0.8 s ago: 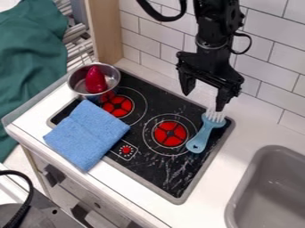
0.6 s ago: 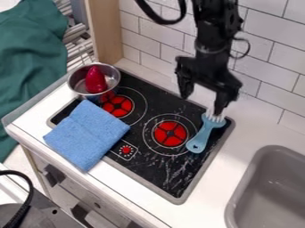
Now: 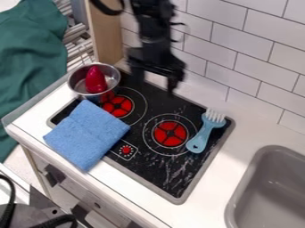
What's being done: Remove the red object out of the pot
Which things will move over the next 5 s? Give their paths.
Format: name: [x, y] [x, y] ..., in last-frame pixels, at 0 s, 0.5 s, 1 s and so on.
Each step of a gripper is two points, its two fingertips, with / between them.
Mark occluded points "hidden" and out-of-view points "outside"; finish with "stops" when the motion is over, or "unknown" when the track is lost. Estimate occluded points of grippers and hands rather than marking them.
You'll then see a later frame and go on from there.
red toy vegetable piece: [96, 80] [96, 80] [96, 80] [96, 79] [98, 73] [104, 55] [113, 54] [117, 84] [89, 114] [97, 111] [108, 101]
black robot gripper: [137, 85]/[170, 93] [92, 73]/[124, 77] [78, 75]/[112, 81] [83, 84]/[111, 86] [86, 86]/[111, 86] [90, 68]/[117, 71] [98, 68]/[127, 72] [101, 98]/[133, 101] [75, 132]/[107, 133] [84, 128]/[113, 129] [85, 122]/[117, 122]

